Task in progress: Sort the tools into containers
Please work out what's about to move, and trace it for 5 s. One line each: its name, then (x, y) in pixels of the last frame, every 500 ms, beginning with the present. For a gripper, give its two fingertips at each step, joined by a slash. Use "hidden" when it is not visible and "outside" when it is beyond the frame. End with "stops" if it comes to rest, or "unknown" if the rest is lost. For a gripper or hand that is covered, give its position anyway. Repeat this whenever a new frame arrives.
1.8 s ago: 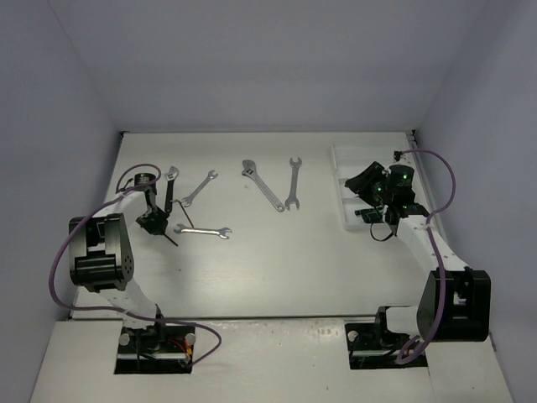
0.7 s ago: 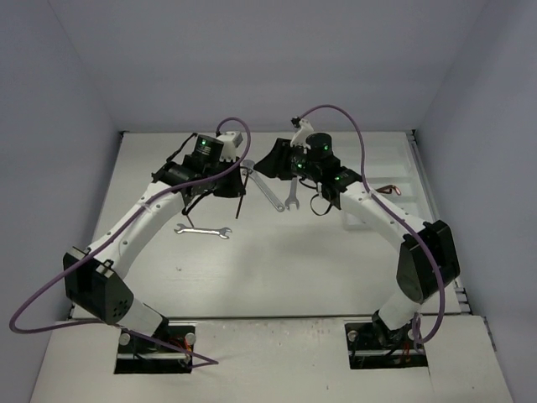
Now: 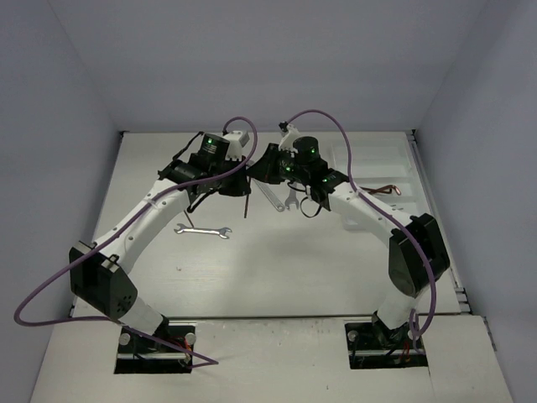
large brown hex key: (248, 191) (288, 177) (363, 175) (368, 183) stops
small brown hex key: (185, 212) (185, 212) (185, 212) (185, 212) (185, 212) (185, 212) (185, 212) (186, 212) (197, 193) (232, 183) (258, 190)
robot's left gripper: (248, 191)/(248, 191) (227, 197)/(251, 199) (210, 210)/(235, 209) (205, 215)/(229, 213) (203, 216)/(228, 214) (183, 203)/(200, 198) (184, 213)/(192, 210) (186, 211)/(186, 211) (189, 194)/(190, 194) (246, 187)/(247, 187) (259, 191)/(259, 191)
robot's right gripper: (246, 172)/(248, 173) (294, 161)/(296, 162) (381, 168)/(382, 171) (388, 174)/(388, 179) (390, 172)/(391, 180) (371, 158)/(376, 165) (358, 177)/(364, 184) (357, 177)/(362, 184) (344, 171)/(350, 177) (282, 158)/(290, 160) (262, 162)/(269, 163)

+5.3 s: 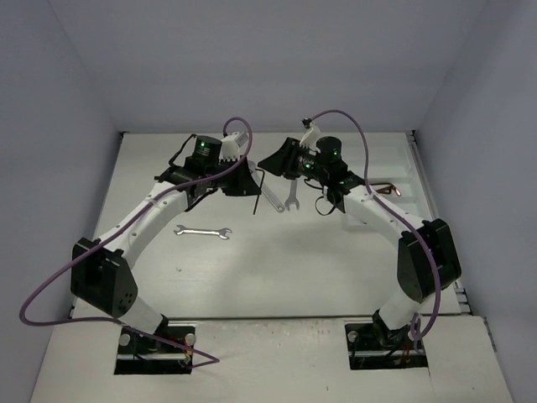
small brown hex key: (258, 190) (297, 185) (336, 180) (369, 178) (364, 191) stops
shiny open-ended wrench: (203, 231) (203, 231) (203, 231) (203, 231) (203, 231) (203, 231) (203, 231) (203, 230) (217, 223) (240, 212) (241, 214)
robot's left gripper: (260, 191)/(260, 191) (261, 187)/(262, 187) (250, 188)/(266, 190) (222, 208)/(243, 209) (213, 213)/(234, 215) (207, 217)/(228, 218) (201, 220)/(220, 228) (197, 227)/(212, 239) (213, 221)/(219, 225) (240, 208)/(247, 208) (240, 210)/(248, 211)
robot's right gripper: (259, 163)/(266, 165) (259, 166)/(264, 167) (275, 164)/(277, 165) (382, 168)/(383, 170) (383, 178)/(385, 186) (392, 156)/(399, 169) (343, 163)/(354, 170) (333, 174)/(343, 180) (330, 175)/(340, 181) (329, 175)/(340, 181) (326, 181)/(337, 186)

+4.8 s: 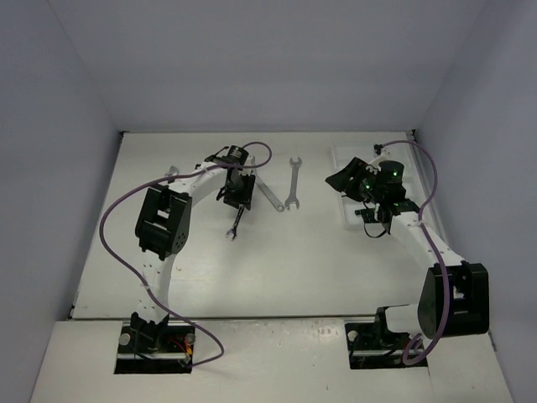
shiny open-ended wrench: (240, 213) (243, 215) (248, 218) (258, 213) (266, 208) (270, 203) (304, 186) (355, 165) (374, 162) (373, 168) (373, 167)
robot's left gripper: (240, 209)/(248, 210) (243, 212)/(245, 213) (249, 217)/(251, 217) (259, 210)/(261, 209) (266, 203)/(268, 203) (268, 197)/(270, 197) (247, 189)/(261, 187) (212, 201)/(227, 200) (194, 212)/(211, 211) (198, 213)/(214, 213) (189, 180)/(203, 180)
robot's right gripper: (327, 179)/(338, 185) (323, 183)/(334, 188) (285, 202)/(297, 203) (263, 211)/(276, 210) (260, 213)/(271, 213) (265, 210)/(267, 210) (292, 191)/(295, 192) (359, 154)/(360, 157) (368, 162)/(369, 165) (367, 150)/(370, 166) (357, 138)/(366, 151)

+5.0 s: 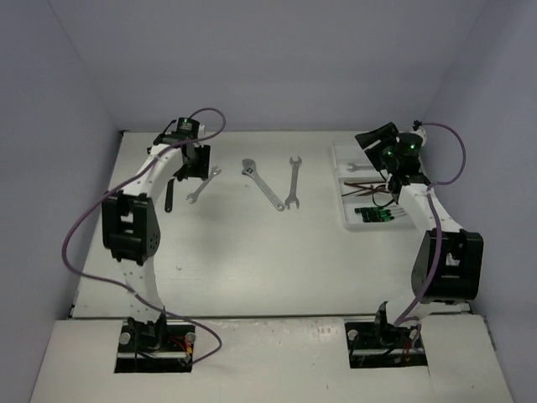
small open-ended wrench: (204, 185) (204, 185) (204, 185) (216, 193) (253, 218) (262, 204) (265, 207) (276, 204) (291, 201) (369, 173) (373, 168)
robot's left gripper: (189, 180)/(203, 180) (192, 184)/(203, 186) (197, 188)/(206, 190) (215, 196)/(217, 196) (251, 221)/(253, 221) (260, 208)/(262, 207) (265, 212)/(266, 212) (269, 209)/(271, 209) (264, 208)/(274, 208) (237, 210)/(253, 210) (219, 213)/(240, 213)
robot's right gripper: (357, 138)/(366, 151) (341, 179)/(352, 189) (340, 179)/(351, 189) (311, 189)/(325, 196) (269, 213)/(283, 216) (260, 209)/(273, 211) (269, 192)/(280, 196) (268, 195)/(275, 197) (290, 188)/(292, 189) (382, 165)/(383, 168) (387, 157)/(388, 161)

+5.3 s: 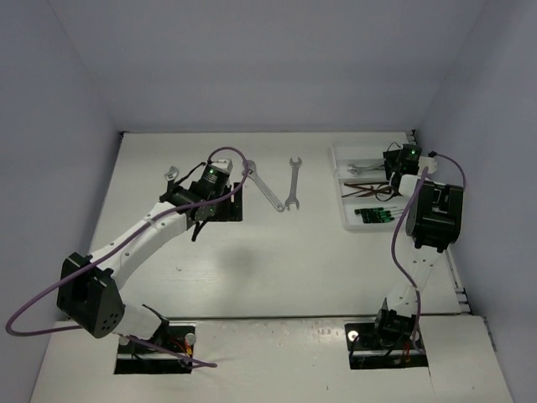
large open-ended wrench: (294, 183) (294, 183) (294, 183) (294, 183) (295, 183) (297, 183) (303, 181) (311, 177) (346, 161) (369, 162) (367, 167)
robot's left gripper: (218, 214)/(238, 214) (228, 204)/(248, 204) (214, 217)/(235, 217) (199, 229)/(220, 229) (197, 231)/(219, 231) stops
robot's right gripper: (386, 154)/(387, 165) (393, 139)/(400, 151) (314, 157)/(329, 161) (293, 173)/(308, 175) (292, 177)/(305, 179) (295, 180)/(302, 180) (297, 182)/(302, 182) (311, 168)/(316, 170) (355, 150)/(359, 154) (386, 153)/(388, 159) (379, 161)/(382, 171)

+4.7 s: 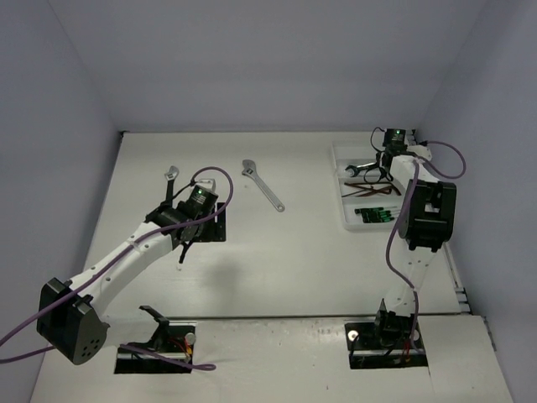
silver adjustable wrench: (263, 185) (263, 185) (263, 185) (263, 185) (263, 185) (261, 185) (267, 173) (281, 170) (299, 175) stops
robot's left gripper: (197, 234)/(219, 234) (197, 234)/(219, 234) (194, 227)/(216, 228) (191, 226)/(213, 227) (187, 233)/(209, 233) (187, 234)/(209, 234) (187, 234)/(209, 234) (186, 234)/(209, 233) (185, 235)/(207, 234) (185, 238)/(207, 237) (185, 240)/(207, 239)
robot's right gripper: (382, 161)/(384, 166) (377, 153)/(383, 167) (294, 155)/(312, 156) (259, 186)/(274, 178) (253, 191)/(267, 182) (256, 188)/(261, 185) (257, 181)/(263, 179) (291, 135)/(294, 135) (291, 178)/(304, 175) (293, 177)/(307, 171) (289, 172)/(297, 168)

